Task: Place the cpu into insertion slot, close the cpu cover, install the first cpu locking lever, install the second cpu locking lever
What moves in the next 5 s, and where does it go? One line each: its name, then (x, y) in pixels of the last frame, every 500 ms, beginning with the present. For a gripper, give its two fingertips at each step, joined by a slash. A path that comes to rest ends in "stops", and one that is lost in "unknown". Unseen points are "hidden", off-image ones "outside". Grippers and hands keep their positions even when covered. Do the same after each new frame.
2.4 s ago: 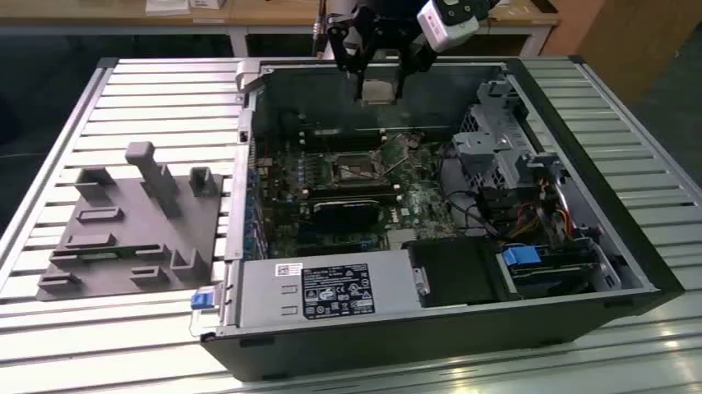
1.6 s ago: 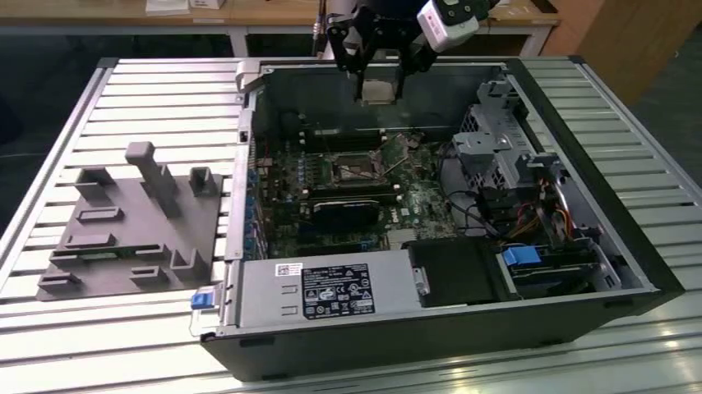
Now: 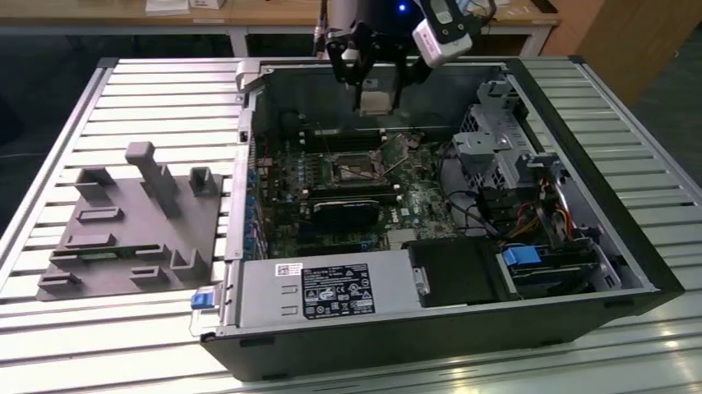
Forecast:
silver CPU chip: (375, 103) (373, 107) (372, 110) (371, 114) (370, 118) (370, 120) stops
gripper: (392, 104)/(360, 104) (390, 108)/(358, 108) (388, 112)/(357, 112) (387, 117)/(357, 117) (386, 120)/(356, 120) (385, 122)/(355, 121) (386, 124)/(356, 122) (387, 126)/(357, 122) stops

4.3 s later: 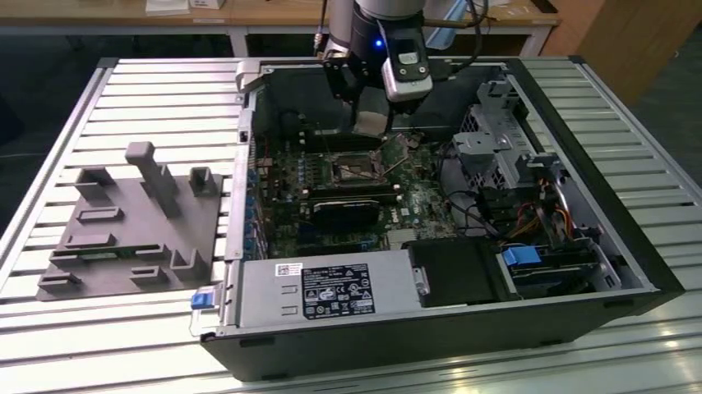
gripper: (388, 128)/(359, 121) (389, 129)/(360, 121) (389, 131)/(361, 120) (389, 132)/(363, 120) (390, 133)/(364, 120) (390, 135)/(366, 120) (390, 136)/(368, 120) (389, 137)/(369, 120) stops

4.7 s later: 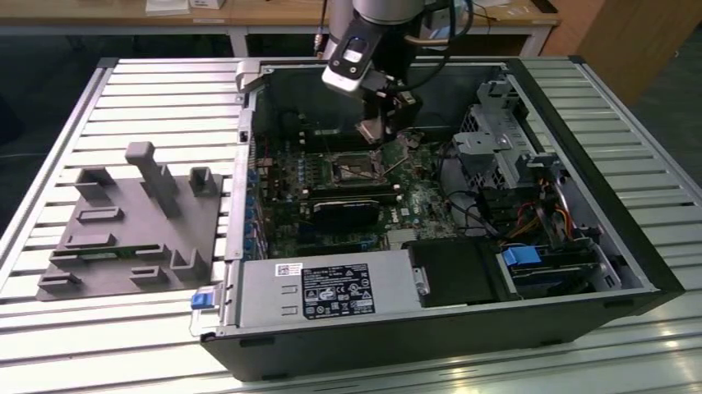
silver CPU chip: (374, 129) (374, 130) (374, 131) (374, 133) (372, 135) (370, 139) (368, 143) (368, 144) stops
gripper: (388, 140)/(374, 121) (388, 142)/(375, 122) (387, 144)/(377, 123) (385, 146)/(378, 125) (383, 149)/(377, 128) (381, 153)/(375, 132) (377, 156)/(371, 136) (375, 159)/(370, 139) stops

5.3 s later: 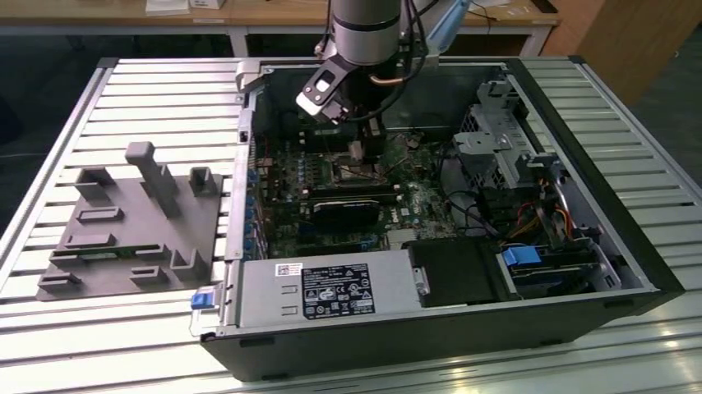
silver CPU chip: (363, 150) (362, 152) (360, 154) (359, 156) (358, 159) (357, 161) (356, 162) stops
gripper: (370, 163)/(366, 143) (368, 164)/(364, 144) (367, 167)/(363, 147) (365, 169)/(361, 149) (363, 171)/(359, 152) (363, 173)/(359, 153) (362, 174)/(358, 155) stops

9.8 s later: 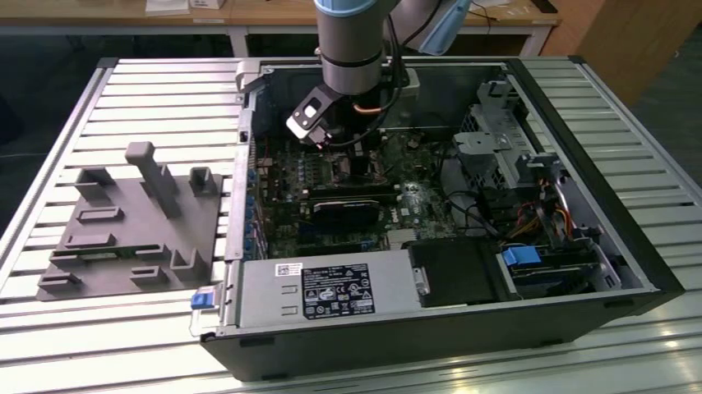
gripper: (358, 178)/(355, 155) (358, 177)/(355, 154) (359, 174)/(355, 152) (359, 174)/(356, 151) (359, 172)/(356, 153) (358, 168)/(357, 158) (357, 164)/(357, 161) (357, 163)/(357, 162) (357, 163)/(357, 163) (358, 160)/(358, 160) (358, 156)/(358, 156)

